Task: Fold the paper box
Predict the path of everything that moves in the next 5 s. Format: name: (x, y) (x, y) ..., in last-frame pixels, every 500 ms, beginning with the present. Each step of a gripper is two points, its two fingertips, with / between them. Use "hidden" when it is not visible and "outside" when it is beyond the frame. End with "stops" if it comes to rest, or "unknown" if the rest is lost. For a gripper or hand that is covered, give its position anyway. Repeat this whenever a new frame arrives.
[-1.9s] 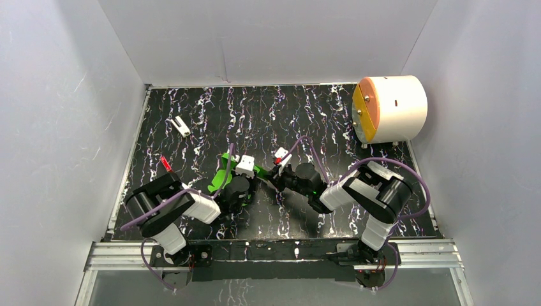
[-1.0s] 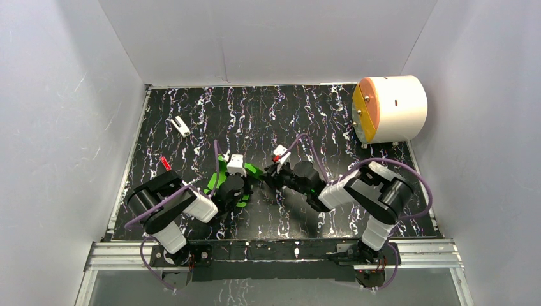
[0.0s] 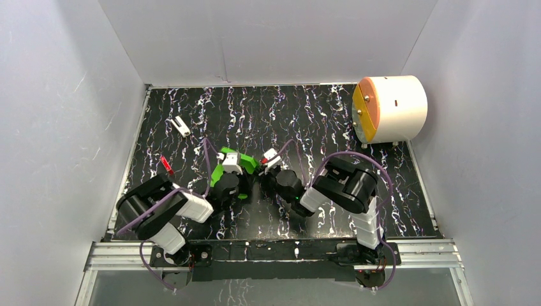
green paper box: (234, 172) (235, 169) (235, 167) (236, 167) (248, 170) (250, 176) (246, 181) (245, 184) (249, 186) stops
robot's left gripper: (251, 174)/(254, 174) (227, 156)/(239, 154) (212, 144)/(224, 138) (226, 142)/(231, 139) (228, 153)/(230, 151) (230, 167)/(234, 164) (213, 167)/(223, 160) (229, 160)/(240, 156) (239, 167)/(250, 165) (241, 165)/(251, 163) (241, 162)/(250, 159)
robot's right gripper: (257, 165)/(257, 165) (262, 160)/(262, 160) (259, 163)/(259, 163) (258, 161)/(258, 161) (264, 154)/(264, 154) (262, 157)/(262, 157) (255, 162)/(255, 162) stops

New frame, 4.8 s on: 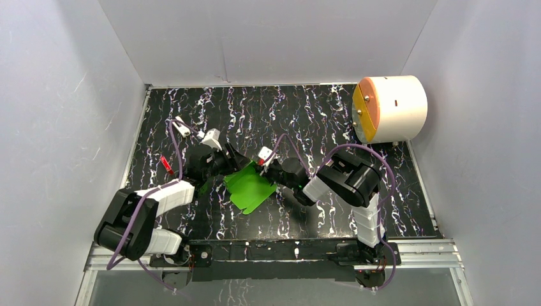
robot's left gripper: (239, 162)/(249, 159) (243, 161)/(250, 158) (243, 160)/(250, 158) (243, 159)/(250, 158) (244, 159)/(250, 158) (244, 159)/(250, 158) (245, 159)/(250, 158) (246, 159)/(251, 158) stops
robot's right gripper: (254, 165)/(254, 165) (254, 165)/(254, 165) (259, 173)/(261, 169) (267, 166)/(268, 162) (268, 155)/(269, 153) (262, 165)/(262, 162) (259, 171)/(260, 166) (254, 172)/(255, 168) (253, 168)/(254, 164) stops

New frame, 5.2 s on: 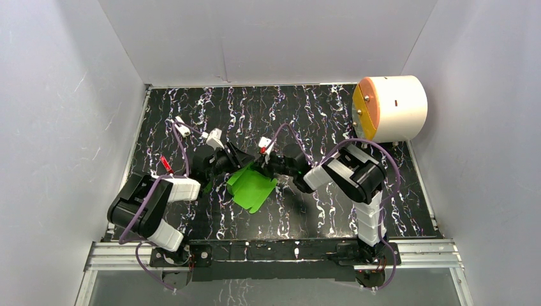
green paper box: (251, 187) (252, 188) (252, 187) (253, 186) (256, 182) (261, 179) (260, 178) (261, 178) (261, 178) (261, 174) (261, 171)
robot's left gripper: (249, 160)/(255, 157) (247, 162)/(252, 160) (248, 162)/(253, 160) (248, 162)/(253, 159) (246, 166)/(252, 162) (247, 173)/(252, 169) (241, 171)/(251, 166) (232, 162)/(246, 158) (239, 162)/(257, 162) (246, 164)/(260, 164) (243, 167)/(248, 165)
robot's right gripper: (251, 165)/(252, 163) (250, 165)/(251, 164) (248, 166)/(250, 164) (249, 164)/(250, 163) (254, 160)/(255, 159) (258, 156)/(259, 155) (258, 156)/(263, 152) (266, 159)/(281, 148) (282, 158)/(303, 150) (285, 166)/(306, 160) (279, 164)/(299, 160)

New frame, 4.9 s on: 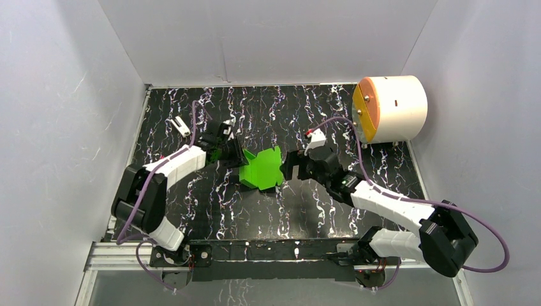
robot's left gripper: (243, 165)/(248, 163) (245, 172)/(250, 169) (248, 176)/(252, 172) (236, 171)/(247, 165) (212, 155)/(230, 158) (203, 156)/(223, 159) (211, 159)/(229, 163) (221, 152)/(237, 157) (230, 152)/(242, 156) (235, 151)/(243, 155) (237, 154)/(242, 156)
robot's right gripper: (281, 167)/(302, 163) (269, 159)/(290, 156) (275, 172)/(282, 170) (274, 156)/(274, 156) (266, 159)/(266, 159) (261, 162)/(261, 158) (267, 159)/(270, 142) (278, 161)/(285, 147) (277, 159)/(282, 150) (277, 159)/(279, 155) (277, 157)/(277, 157)

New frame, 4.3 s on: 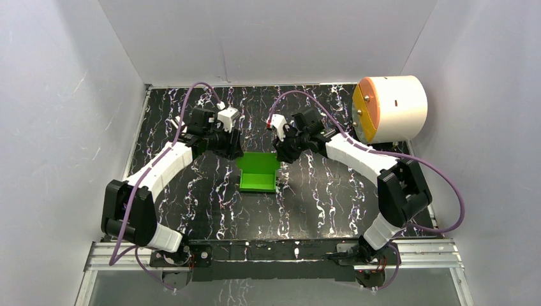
robot's left gripper: (234, 150)/(243, 154) (237, 153)/(242, 155) (238, 155)/(241, 156) (239, 156)/(241, 157) (240, 157)/(241, 157) (238, 156)/(239, 156) (239, 156)/(240, 155) (239, 155)/(241, 155) (233, 149)/(241, 150) (222, 153)/(232, 156) (223, 157)/(234, 161)

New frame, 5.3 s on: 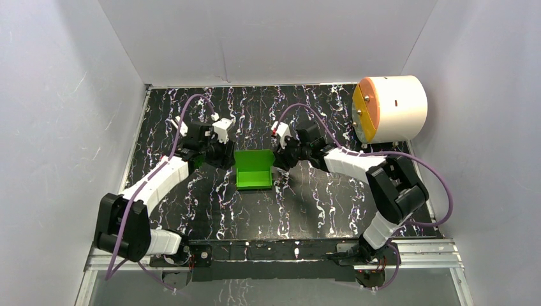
robot's left gripper: (225, 158)/(235, 162) (232, 160)/(237, 162) (233, 162)/(235, 162) (235, 160)/(236, 160) (237, 157)/(239, 157) (240, 155)/(242, 155) (241, 155)/(243, 155) (241, 160)/(243, 159) (240, 164)/(243, 164) (232, 170)/(242, 168) (222, 184)/(234, 180)
robot's right gripper: (273, 164)/(278, 156) (270, 158)/(272, 155) (270, 158)/(271, 157) (271, 153)/(271, 153) (273, 153)/(273, 152) (272, 153)/(272, 153) (272, 151)/(272, 151) (272, 153)/(272, 153) (270, 158)/(274, 157) (263, 168)/(282, 157) (257, 169)/(263, 145)

